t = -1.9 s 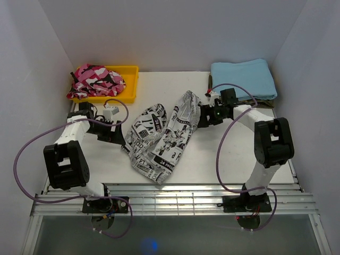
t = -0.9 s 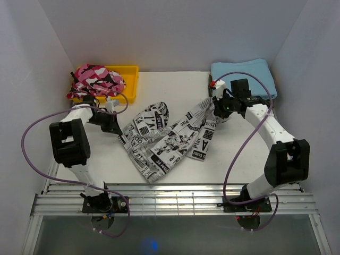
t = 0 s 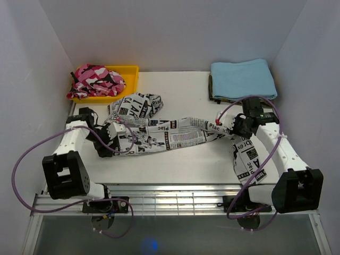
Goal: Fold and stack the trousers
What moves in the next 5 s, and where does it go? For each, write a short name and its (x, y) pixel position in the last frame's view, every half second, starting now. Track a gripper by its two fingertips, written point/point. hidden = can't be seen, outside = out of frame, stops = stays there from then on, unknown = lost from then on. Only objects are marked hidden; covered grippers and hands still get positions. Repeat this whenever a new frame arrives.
newspaper-print trousers: (175, 135) (174, 134) (163, 135) (164, 135) (164, 136) (166, 137) (163, 140) (163, 152) (165, 154) (164, 151) (162, 148)
robot's left gripper: (108, 143)/(112, 155) (106, 150)/(106, 150) (93, 148)/(93, 148) (93, 150)/(93, 150) (95, 147)/(95, 147) (92, 141)/(92, 141) (84, 151)/(84, 151) (71, 158)/(80, 169) (73, 126)/(83, 130) (84, 130)/(94, 131) (89, 138)/(93, 137)
robot's right gripper: (240, 133)/(240, 133) (247, 126)/(247, 126) (243, 126)/(246, 111) (270, 155)/(284, 155) (263, 164)/(274, 168) (275, 164)/(275, 164) (283, 154)/(283, 154) (275, 159)/(288, 152) (217, 97)/(226, 91) (151, 102)/(158, 100) (142, 110)/(142, 110)

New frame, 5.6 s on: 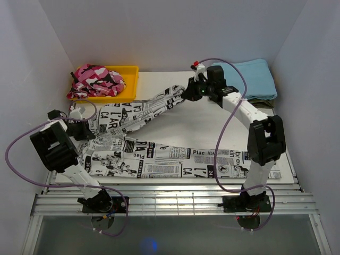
newspaper-print trousers: (160, 145) (160, 147) (160, 147) (160, 147) (163, 144) (165, 144) (165, 149) stops
robot's left gripper: (94, 137)/(94, 137) (93, 139)/(93, 139) (91, 139)/(91, 139) (91, 139)/(91, 139) (91, 139)/(91, 139) (92, 139)/(92, 139) (82, 131)/(90, 131) (85, 133)/(91, 132) (89, 132)/(89, 132) (84, 127)/(91, 126) (85, 115)/(92, 116)
robot's right gripper: (183, 96)/(183, 96) (193, 127)/(199, 123) (169, 95)/(178, 85) (156, 108)/(159, 104) (197, 85)/(197, 85) (237, 122)/(250, 127) (249, 106)/(261, 102) (254, 127)/(256, 125) (262, 126)/(262, 126) (270, 128)/(277, 113) (261, 119)/(267, 107)

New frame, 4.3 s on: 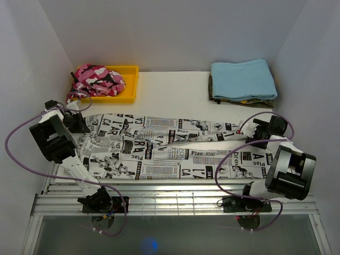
robot's left gripper: (89, 131)/(89, 131) (81, 118)/(89, 119) (87, 114)/(94, 116) (90, 120)/(98, 121) (90, 119)/(98, 121) (89, 121)/(96, 122) (84, 112)/(92, 112) (87, 120)/(92, 120) (89, 117)/(90, 117) (84, 114)/(93, 114) (83, 146)/(92, 147)
robot's right gripper: (259, 141)/(264, 128) (273, 114)/(281, 98) (256, 128)/(259, 117) (253, 131)/(253, 126) (259, 115)/(259, 115) (257, 154)/(256, 145) (261, 118)/(264, 111) (250, 136)/(253, 129) (253, 120)/(256, 115) (256, 117)/(263, 107) (260, 163)/(267, 157)

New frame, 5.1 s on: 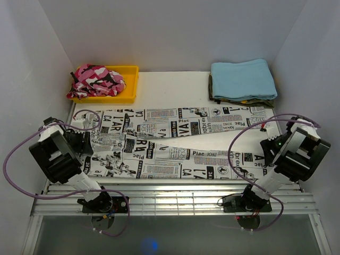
newspaper-print trousers: (169, 143) (169, 143) (171, 133) (171, 131) (171, 131) (171, 131) (171, 131) (171, 131) (171, 131) (172, 134) (173, 138)
robot's left gripper: (84, 151)/(93, 152) (85, 150)/(90, 151) (88, 133)/(92, 133) (75, 143)/(83, 142) (78, 150)/(86, 149) (78, 149)/(86, 148) (78, 149)/(86, 148) (75, 149)/(86, 146) (73, 147)/(83, 145) (81, 147)/(81, 147) (77, 151)/(77, 151)
robot's right gripper: (266, 165)/(274, 162) (274, 168)/(275, 168) (271, 138)/(272, 138) (278, 150)/(285, 149) (273, 153)/(280, 154) (270, 148)/(279, 149) (270, 144)/(276, 145) (272, 145)/(272, 145) (272, 145)/(272, 145) (273, 144)/(273, 144) (277, 153)/(277, 153)

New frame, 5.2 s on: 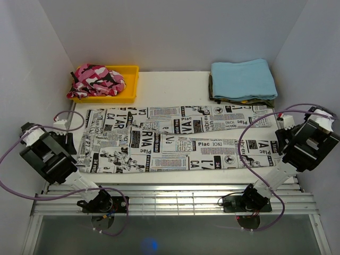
robot's left gripper: (68, 152)/(77, 152) (88, 131)/(93, 133) (86, 143)/(90, 143) (80, 113)/(88, 114) (85, 111)/(93, 111) (84, 105)/(91, 104) (87, 108)/(93, 108) (91, 111)/(95, 112) (94, 112)/(96, 113) (93, 112)/(97, 115) (90, 108)/(93, 114)
robot's right gripper: (279, 154)/(289, 151) (268, 142)/(273, 140) (257, 156)/(261, 154) (262, 112)/(266, 110) (250, 130)/(253, 129) (260, 124)/(266, 119) (260, 120)/(269, 113) (258, 122)/(263, 112) (257, 121)/(260, 111) (258, 116)/(261, 104) (257, 124)/(257, 112)

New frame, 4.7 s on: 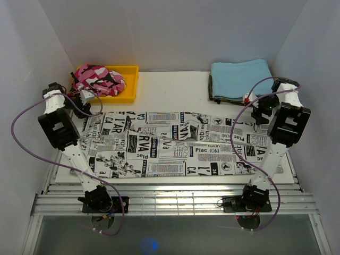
newspaper-print trousers: (172, 146) (172, 146) (172, 146) (172, 146) (172, 145) (172, 142) (172, 143) (174, 150) (171, 141) (167, 124) (166, 121)
robot's left gripper: (90, 108)/(93, 115) (94, 110)/(96, 116) (96, 116)/(96, 116) (96, 116)/(96, 116) (96, 115)/(96, 115) (91, 111)/(91, 111) (80, 111)/(80, 111) (71, 130)/(71, 130) (78, 112)/(78, 112) (74, 96)/(74, 96) (76, 109)/(76, 109)
robot's right gripper: (256, 124)/(257, 113) (256, 128)/(255, 117) (256, 127)/(256, 114) (256, 125)/(256, 112) (256, 124)/(256, 124) (263, 108)/(263, 108) (270, 114)/(270, 114) (276, 132)/(276, 132) (271, 96)/(271, 96) (261, 56)/(261, 56) (253, 40)/(253, 40)

